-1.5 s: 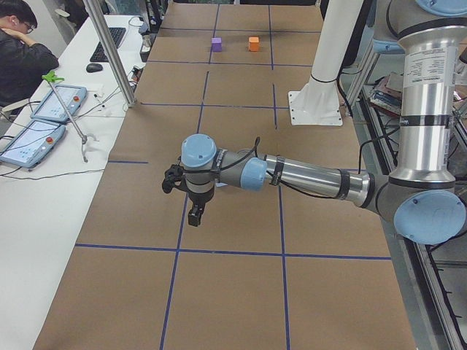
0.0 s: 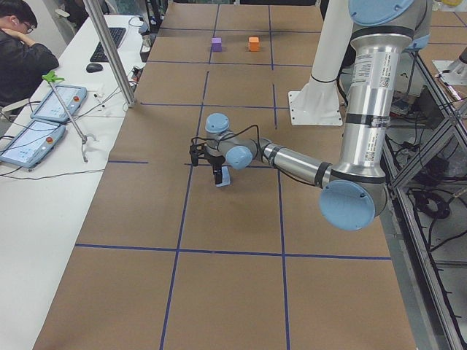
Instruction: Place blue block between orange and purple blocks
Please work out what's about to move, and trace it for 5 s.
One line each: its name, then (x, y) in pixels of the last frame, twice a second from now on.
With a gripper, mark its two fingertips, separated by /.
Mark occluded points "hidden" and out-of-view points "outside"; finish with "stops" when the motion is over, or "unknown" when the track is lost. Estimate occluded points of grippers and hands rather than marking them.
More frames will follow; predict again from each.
light blue block: (223, 176) (219, 167) (216, 158) (216, 139) (222, 120) (226, 105) hidden hidden hidden (228, 101) (228, 101)
robot's left gripper: (217, 184)/(214, 167) (218, 188)/(215, 172) (214, 177)/(213, 168) (209, 143)/(210, 135) (219, 114)/(221, 108) (221, 105)/(223, 99) (217, 105)/(221, 94) (202, 113)/(205, 100) (181, 149)/(188, 134) (174, 215)/(185, 193) (189, 240)/(198, 215)
robot's right gripper: (234, 5)/outside (234, 5)/outside (235, 5)/outside (235, 5)/outside (235, 5)/outside (235, 6)/outside (235, 6)/outside (234, 5)/outside (227, 8)/(225, 2) (222, 23)/(221, 17) (227, 59)/(228, 52)

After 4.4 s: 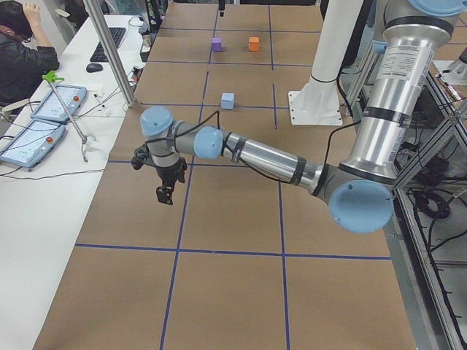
light blue block: (228, 101) (228, 101) (228, 101) (228, 101) (228, 101) (227, 90) (227, 71) (228, 54) (231, 43) (234, 45) (236, 46)
robot's left gripper: (171, 204)/(182, 184) (189, 240)/(198, 215) (190, 238)/(198, 213) (190, 236)/(198, 211) (191, 236)/(198, 211) (191, 236)/(198, 211) (191, 236)/(198, 210) (190, 235)/(198, 210) (191, 232)/(198, 206) stops
robot's right gripper: (222, 20)/(221, 14) (226, 54)/(227, 47) (229, 85)/(231, 76) (229, 98)/(231, 88) (227, 108)/(229, 97) (227, 109)/(229, 100) (226, 90)/(227, 84) (228, 57)/(228, 51) (233, 49)/(233, 45) (235, 51)/(235, 45) (231, 41)/(231, 35)

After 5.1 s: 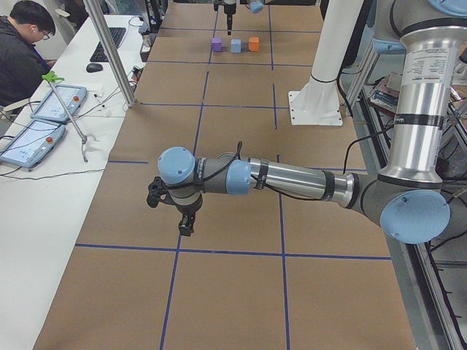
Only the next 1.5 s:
robot's left gripper: (191, 231)/(198, 206) (191, 231)/(198, 205) (191, 232)/(198, 207) (195, 240)/(202, 214)
robot's right gripper: (229, 36)/(229, 31) (229, 10)/(228, 4) (235, 1)/outside (235, 1)/outside

